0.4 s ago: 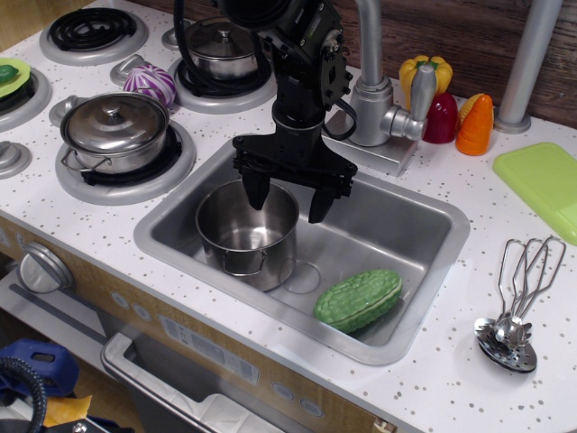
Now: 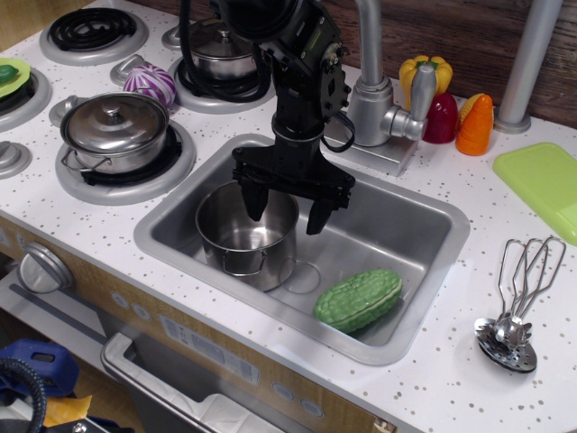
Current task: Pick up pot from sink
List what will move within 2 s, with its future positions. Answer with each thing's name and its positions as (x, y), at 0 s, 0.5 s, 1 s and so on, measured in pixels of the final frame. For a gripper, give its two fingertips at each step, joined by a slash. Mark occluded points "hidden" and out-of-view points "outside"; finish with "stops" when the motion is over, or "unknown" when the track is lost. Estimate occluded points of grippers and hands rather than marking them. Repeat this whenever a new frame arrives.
open steel pot: (248, 234) (248, 234) (240, 231) (235, 195) (238, 173)
black gripper: (256, 220)/(311, 234) (255, 238)/(306, 251) (266, 244)/(290, 253) (275, 215)/(287, 221) (281, 195)/(294, 201)

